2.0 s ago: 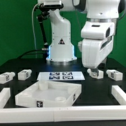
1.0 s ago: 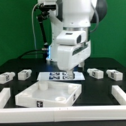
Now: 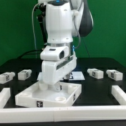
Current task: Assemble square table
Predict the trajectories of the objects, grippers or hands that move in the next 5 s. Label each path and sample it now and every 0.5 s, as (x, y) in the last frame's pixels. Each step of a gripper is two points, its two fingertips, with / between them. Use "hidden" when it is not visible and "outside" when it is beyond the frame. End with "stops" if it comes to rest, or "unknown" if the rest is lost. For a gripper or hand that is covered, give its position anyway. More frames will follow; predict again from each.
white square tabletop: (50, 95) (50, 94) (49, 94) (59, 95) (74, 95) (91, 96) (93, 97) (94, 98) stops
gripper: (58, 91)/(66, 84) (62, 88)/(63, 87) (62, 88)/(63, 87) (70, 86)/(70, 86) (73, 87)/(73, 87) (87, 90)/(87, 90) (88, 90)/(87, 90) (91, 91)/(90, 90) (93, 93)/(88, 88) (93, 94)/(88, 88) (92, 86)/(89, 80)

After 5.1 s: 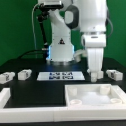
gripper: (94, 81)/(92, 76) (105, 70)/(109, 67) (107, 71)/(117, 67) (120, 72)/outside (115, 72)/outside (111, 72)/(122, 70) (108, 72)/(119, 71) (111, 72)/(123, 71) (112, 73)/(124, 71) (113, 74)/outside (111, 76)/(124, 75)

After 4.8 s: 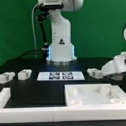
white table leg: (115, 75) (115, 75) (114, 75) (112, 65) (109, 56) (103, 51) (101, 50) (104, 54) (110, 61) (112, 68) (117, 76)
gripper: (111, 76)/(124, 75) (115, 76)/(121, 76) (115, 76)/(120, 76) (115, 67)/(121, 66) (107, 55)/(114, 54) (103, 49)/(110, 49) (98, 45)/(106, 44) (100, 48)/(109, 47) (103, 52)/(113, 52) (105, 56)/(115, 56) (113, 70)/(123, 68)

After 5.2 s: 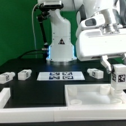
white table leg: (119, 80) (118, 84) (117, 87) (116, 90) (116, 90) (116, 90) (116, 90) (116, 90) (116, 90) (116, 91) (116, 91)
gripper: (114, 72)/(124, 71) (113, 76)/(122, 75) (111, 82)/(121, 81) (111, 83)/(121, 81) (105, 84)/outside (103, 84)/(124, 81) (102, 83)/(124, 79) (108, 83)/outside (105, 86)/outside (111, 85)/(122, 84) (110, 84)/(120, 85)

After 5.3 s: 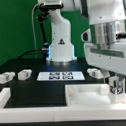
gripper: (110, 84)/(117, 87) (114, 83)/(119, 87) (107, 81)/outside (107, 83)/outside (113, 84)/outside (113, 84)/(124, 85) (116, 84)/(122, 87) (116, 82)/outside (111, 81)/outside (110, 87)/outside (114, 88)/outside

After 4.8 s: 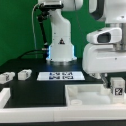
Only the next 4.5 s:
gripper: (109, 88)/outside (114, 88)/(125, 87) (113, 87)/(123, 89) (112, 86)/(119, 89) (113, 86)/(117, 89) (111, 83)/outside (107, 86)/outside (106, 90)/outside (112, 89)/(123, 89) (112, 88)/(120, 90)

